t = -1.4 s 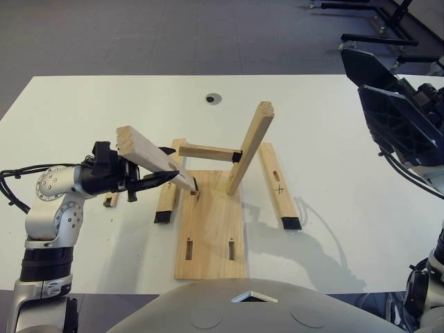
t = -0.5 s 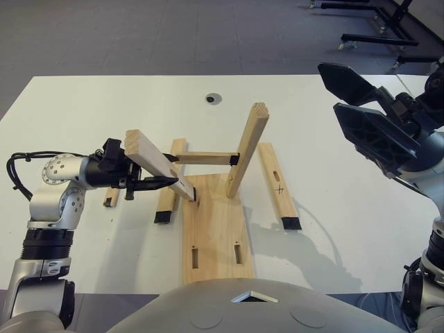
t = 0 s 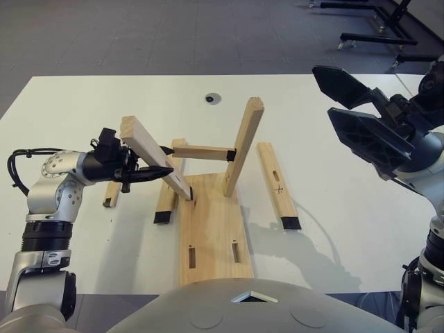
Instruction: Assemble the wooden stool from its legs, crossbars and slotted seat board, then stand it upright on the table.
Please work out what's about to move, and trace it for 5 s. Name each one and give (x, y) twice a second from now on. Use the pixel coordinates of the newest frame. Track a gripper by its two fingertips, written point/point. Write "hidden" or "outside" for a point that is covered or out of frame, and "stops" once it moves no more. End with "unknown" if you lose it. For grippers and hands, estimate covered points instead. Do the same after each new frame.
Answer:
slotted wooden seat board: (215, 227) (215, 224) (214, 222) (215, 218) (215, 214) (216, 212) (216, 211) (217, 212) (218, 213) stops
wooden leg marked 1: (157, 160) (155, 159) (153, 157) (153, 153) (154, 150) (157, 149) (159, 148) (160, 148) (162, 149) stops
wooden leg marked 2: (242, 148) (237, 144) (233, 141) (229, 135) (229, 133) (229, 131) (230, 131) (232, 131) (235, 132) (237, 133) (238, 134)
short wooden crossbar: (204, 153) (200, 151) (196, 150) (194, 147) (193, 144) (194, 143) (195, 142) (196, 143) (199, 145) (201, 148) (202, 149)
wooden leg marked 3: (171, 180) (168, 179) (164, 179) (160, 178) stops
left gripper: (175, 151)/(174, 169) (171, 148)/(172, 165) (167, 144)/(170, 161) (166, 140)/(169, 156) (166, 137)/(170, 152) (169, 137)/(172, 151) (171, 137)/(175, 152) (173, 137)/(176, 152) (175, 139)/(178, 153) (177, 140)/(180, 155) (178, 141)/(180, 156)
right gripper: (313, 67)/(328, 110) (306, 74)/(318, 119) (298, 81)/(308, 129) (294, 85)/(302, 135) (290, 89)/(297, 139) (281, 64)/(268, 116) (217, 42)/(194, 107) (179, 58)/(164, 124) (183, 90)/(177, 145) (187, 122)/(189, 166) (185, 73)/(179, 128)

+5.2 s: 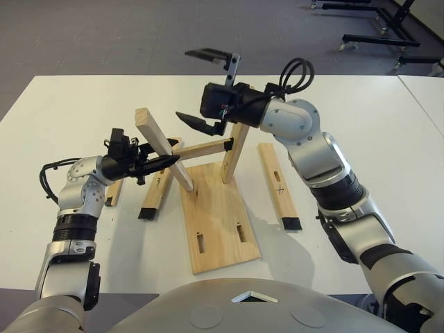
slotted wooden seat board: (219, 215) (219, 216) (219, 216) (219, 217) (219, 218) (219, 220) (230, 223) (233, 224) stops
wooden leg marked 1: (164, 151) (165, 152) (165, 153) (167, 153) (170, 154) (174, 155) (188, 158) stops
wooden leg marked 2: (239, 135) (240, 136) (242, 138) (244, 140) (248, 144) (253, 148) (267, 152) (270, 152) (266, 150) stops
short wooden crossbar: (203, 150) (204, 151) (205, 152) (206, 154) (210, 157) (213, 160) (227, 164) stops
left gripper: (178, 142)/(180, 156) (179, 143)/(181, 158) (180, 144)/(182, 160) (181, 145)/(183, 162) (186, 146)/(188, 164) (191, 148)/(192, 165) (204, 151)/(206, 170) (206, 147)/(208, 173) (166, 95)/(179, 133) (114, 13)/(144, 55) (202, 51)/(224, 72)
right gripper: (185, 53)/(176, 113) (221, 64)/(206, 112) (258, 75)/(237, 112) (286, 85)/(260, 112) (279, 93)/(250, 119) (272, 101)/(240, 125) (296, 90)/(259, 110) (317, 81)/(277, 99) (344, 51)/(298, 66) (354, 13)/(302, 27) (273, 63)/(233, 95)

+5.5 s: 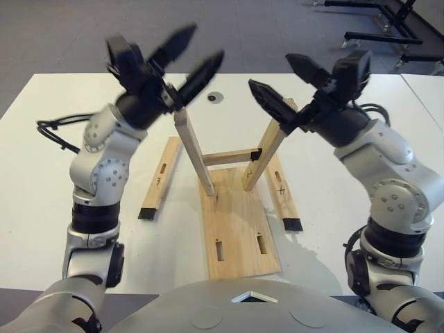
slotted wooden seat board: (239, 221) (237, 221) (226, 209) (223, 199) (224, 196) stops
wooden leg marked 1: (194, 153) (194, 153) (194, 139) (193, 129) stops
wooden leg marked 2: (269, 145) (268, 145) (266, 139) (263, 130) (262, 126) stops
short wooden crossbar: (231, 157) (230, 157) (228, 146) (227, 137) stops
short wooden crossbar: hidden (116, 182) (116, 182) (116, 182) (116, 182) (116, 182) (116, 182) (120, 178) (130, 170) (125, 40) (224, 28)
left gripper: (196, 24)/(224, 51) (160, 85)/(156, 114) (197, 131)/(200, 146) (207, 137)/(213, 148) (151, 115)/(165, 125) (113, 130)/(134, 137) (108, 168)/(131, 173) (109, 187)/(130, 190) (118, 176)/(134, 178) (111, 60)/(132, 67) (194, 37)/(211, 58)
right gripper: (286, 55)/(249, 80) (334, 114)/(330, 148) (271, 156)/(270, 187) (249, 161)/(250, 192) (295, 128)/(294, 162) (329, 102)/(323, 131) (337, 88)/(326, 106) (340, 75)/(326, 86) (334, 63)/(322, 73) (346, 29)/(333, 28) (278, 4)/(256, 3)

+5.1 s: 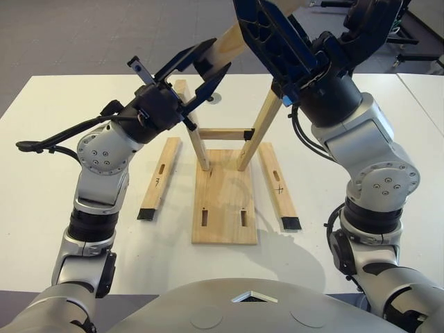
short wooden crossbar: (250, 33) (258, 33) (274, 20) (289, 8) (310, 45) (311, 135) (294, 157) stops
left gripper: (216, 39)/(231, 62) (219, 49)/(233, 71) (207, 47)/(226, 73) (196, 45)/(218, 74) (148, 41)/(177, 65) (89, 44)/(121, 56) (92, 51)/(123, 61) (93, 50)/(125, 61) (95, 50)/(126, 62) (96, 49)/(127, 62) (99, 50)/(130, 64)
right gripper: (261, 0)/(236, 0) (280, 0)/(255, 0) (304, 0)/(281, 0) (329, 0)/(307, 0) (344, 39)/(327, 37) (326, 119)/(316, 117) (304, 139)/(295, 139) (301, 138)/(292, 139) (302, 137)/(294, 137) (301, 141)/(293, 141) (300, 139)/(291, 140)

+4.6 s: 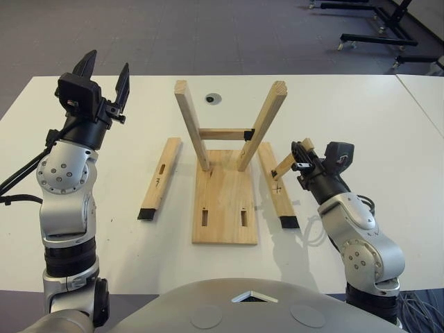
wooden leg marked 4: (277, 184) (277, 180) (283, 182) (288, 184) (293, 184) (298, 184) (298, 183) (301, 183) (298, 183) (293, 181) (284, 169)
short wooden crossbar: (291, 160) (291, 156) (292, 158) (293, 160) (300, 160) (306, 160) (311, 158) (311, 158) (305, 157) (299, 156) (299, 144)
left gripper: (96, 49)/(128, 62) (100, 51)/(131, 64) (100, 51)/(131, 64) (99, 51)/(131, 65) (98, 51)/(130, 64) (97, 50)/(129, 63) (101, 52)/(132, 65) (100, 53)/(131, 66) (89, 64)/(121, 74) (105, 82)/(133, 91) (131, 98)/(153, 108)
right gripper: (301, 142)/(292, 142) (300, 139)/(291, 139) (299, 140)/(290, 142) (299, 142)/(289, 144) (326, 96)/(307, 96) (353, 50)/(325, 48) (343, 87)/(315, 85) (392, 46)/(360, 41) (344, 148)/(318, 149) (317, 182)/(296, 186) (303, 181)/(284, 188)

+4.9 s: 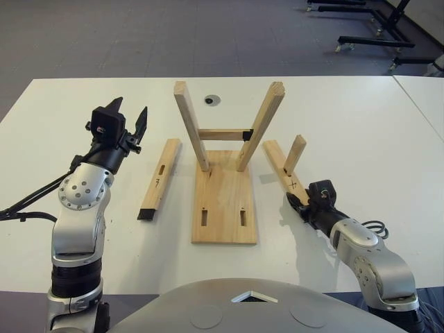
wooden leg marked 4: (289, 179) (267, 129) (246, 79) (217, 70) (182, 89) (173, 105) (170, 120) (172, 145) (179, 184) (180, 203) (177, 210)
short wooden crossbar: (294, 155) (318, 100) (341, 44) (331, 39) (299, 66) (274, 81) (252, 92) (237, 119) (235, 170) (234, 198) (233, 210)
left gripper: (123, 97)/(146, 106) (164, 100)/(178, 115) (204, 102)/(209, 123) (218, 108)/(226, 128) (213, 116)/(232, 130) (207, 123)/(228, 136) (200, 128)/(220, 143) (198, 144)/(214, 161) (202, 173)/(209, 195) (204, 191)/(207, 215) (205, 200)/(206, 225)
right gripper: (306, 188)/(287, 193) (291, 155)/(272, 167) (277, 122)/(258, 141) (259, 120)/(242, 144) (240, 140)/(225, 167) (259, 145)/(252, 173) (287, 146)/(289, 174) (304, 145)/(310, 170) (305, 141)/(310, 161) (305, 140)/(307, 157) (303, 139)/(304, 156)

